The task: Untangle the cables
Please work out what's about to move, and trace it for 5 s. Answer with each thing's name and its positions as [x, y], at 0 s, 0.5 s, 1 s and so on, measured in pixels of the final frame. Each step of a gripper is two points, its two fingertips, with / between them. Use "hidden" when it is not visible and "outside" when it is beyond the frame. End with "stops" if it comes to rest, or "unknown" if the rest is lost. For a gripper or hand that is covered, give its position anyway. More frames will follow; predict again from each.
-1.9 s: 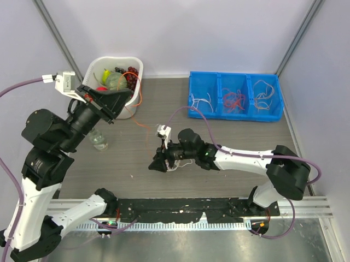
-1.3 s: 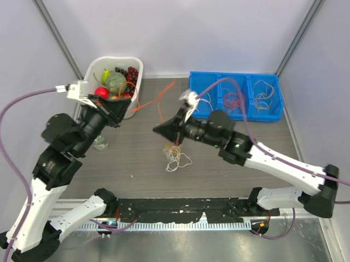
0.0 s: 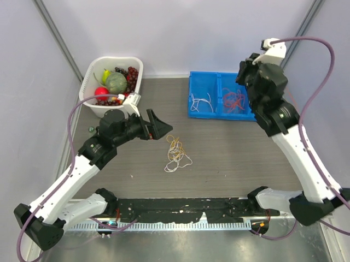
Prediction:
orange cable: [290, 97] [227, 91] [233, 95] [234, 99] stops
white cable: [176, 153] [176, 153] [176, 153] [176, 153] [176, 153] [176, 153] [175, 155] [174, 152] [160, 135] [137, 116] [142, 112]
white cable: [177, 163] [177, 163] [177, 163] [177, 163] [177, 163] [177, 163] [177, 163] [177, 163] [173, 159] [152, 162] [143, 168]
robot's left gripper: [158, 126]/[172, 127] [153, 143]/[167, 143] [150, 143]/[165, 145] [154, 146]/[166, 147] [160, 148]/[171, 148] [166, 150]/[173, 150] [173, 147]/[173, 147] [172, 141]/[172, 141] [158, 104]/[158, 104] [128, 84]/[128, 84] [136, 83]/[136, 83]
robot's right gripper: [242, 63]/[242, 63] [241, 60]/[242, 60] [236, 54]/[237, 54] [230, 83]/[234, 85] [222, 101]/[232, 103] [187, 159]/[193, 158] [179, 150]/[184, 149] [174, 145]/[177, 145] [178, 145]/[180, 145] [183, 146]/[189, 146] [161, 138]/[166, 128]

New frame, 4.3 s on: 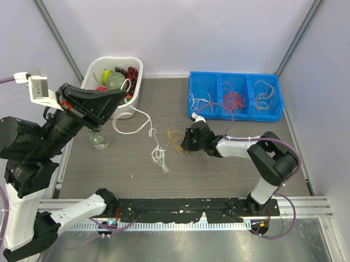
white cable: [136, 118] [140, 112] [145, 111] [145, 102] [157, 106] [173, 129] [176, 138] [193, 115] [209, 97] [202, 100] [202, 100]
white cable: [159, 157] [135, 173] [162, 156] [169, 159] [168, 164] [168, 164] [168, 164] [168, 164] [168, 164] [168, 164] [171, 163]
robot's left gripper: [129, 88]/[129, 89] [135, 82]/[135, 82] [137, 82]/[137, 82] [127, 79]/[127, 79] [132, 82]/[132, 82] [165, 123]/[166, 123] [167, 127]/[167, 127] [148, 117]/[165, 123] [144, 136]/[161, 139] [158, 155]/[172, 156] [166, 160]/[172, 160]
robot's right gripper: [182, 146]/[185, 146] [170, 140]/[179, 133] [146, 140]/[150, 130] [172, 160]/[177, 158] [181, 134]/[194, 129] [181, 120]/[189, 109] [171, 142]/[173, 138] [205, 111]/[205, 111] [217, 91]/[217, 91] [207, 99]/[215, 100] [191, 149]/[198, 148]

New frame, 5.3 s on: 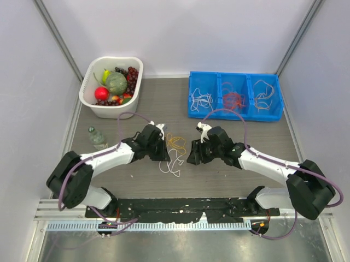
white cable: [172, 163] [174, 152] [174, 147] [174, 142] [180, 124] [197, 91] [202, 87] [201, 99] stops
yellow cable: [176, 144] [176, 144] [176, 144] [176, 144] [176, 144] [176, 144] [176, 144] [176, 144] [176, 144] [180, 142] [189, 140]
robot's left gripper: [169, 159]/[169, 159] [168, 138]/[168, 138] [168, 129]/[168, 129] [170, 128]/[171, 128] [145, 122]/[161, 124] [135, 129]/[153, 131] [135, 133]/[152, 135] [137, 134]/[154, 137] [145, 136]/[161, 137] [149, 139]/[164, 138] [151, 139]/[166, 138]
robot's right gripper: [188, 161]/[195, 158] [178, 147]/[185, 140] [164, 150]/[167, 141] [161, 140]/[162, 137] [167, 127]/[168, 127] [195, 68]/[196, 68] [201, 73]/[201, 73] [198, 90]/[209, 91] [172, 141]/[181, 136] [174, 147]/[178, 145] [187, 125]/[187, 125]

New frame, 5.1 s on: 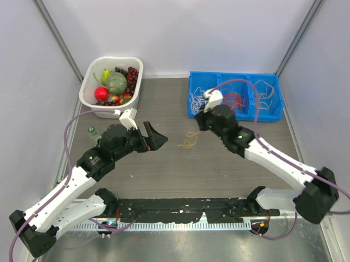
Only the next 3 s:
yellow cable: [190, 140] [233, 109] [255, 86] [260, 90] [261, 99] stops
robot's left gripper: [152, 139]/[167, 138] [145, 138]/[162, 139] [141, 141]/[158, 144] [143, 143]/[160, 147] [141, 144]/[158, 148] [143, 145]/[159, 147] [146, 149]/[159, 148]
robot's right gripper: [197, 116]/[197, 116] [237, 96]/[237, 96] [266, 75]/[266, 75] [284, 68]/[284, 68] [267, 81]/[275, 87] [252, 88]/[263, 94] [215, 121]/[224, 124]

